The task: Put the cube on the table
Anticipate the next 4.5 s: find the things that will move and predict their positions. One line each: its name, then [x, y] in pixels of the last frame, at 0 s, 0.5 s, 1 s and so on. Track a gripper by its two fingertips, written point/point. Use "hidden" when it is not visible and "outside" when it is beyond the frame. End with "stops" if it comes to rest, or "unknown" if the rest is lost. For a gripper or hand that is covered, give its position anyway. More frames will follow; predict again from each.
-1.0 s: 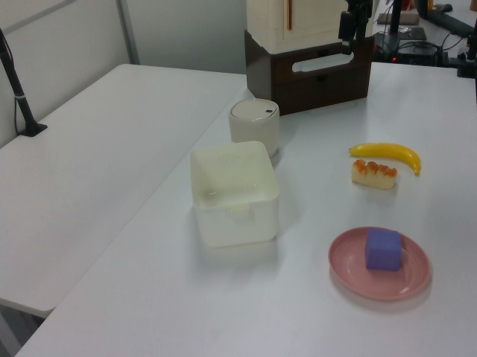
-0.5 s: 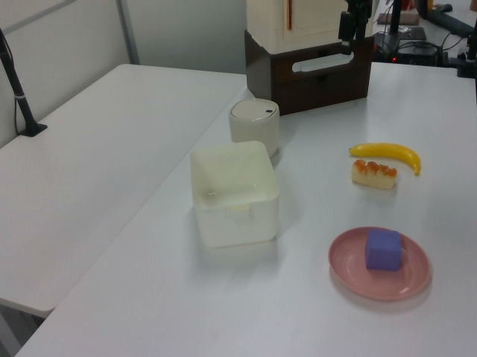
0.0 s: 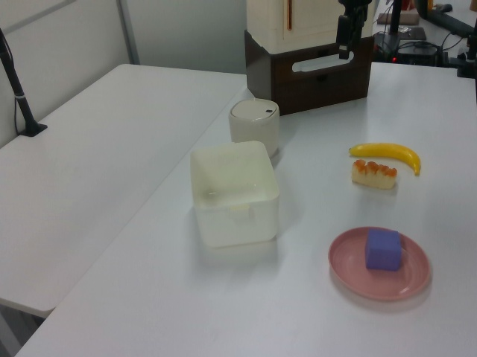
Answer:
purple cube: [383, 250] [383, 250] [383, 250] [383, 250] [383, 250] [384, 247] [359, 190] [339, 139] [317, 145] [316, 146]
gripper: [355, 42]/[344, 58] [343, 78]/[339, 97] [359, 149]/[368, 172] [378, 199]/[395, 226] [379, 228]/[394, 256] [383, 234]/[392, 251] [360, 180]/[364, 193] [341, 123]/[341, 134] [339, 103]/[336, 120] [347, 66]/[338, 82]

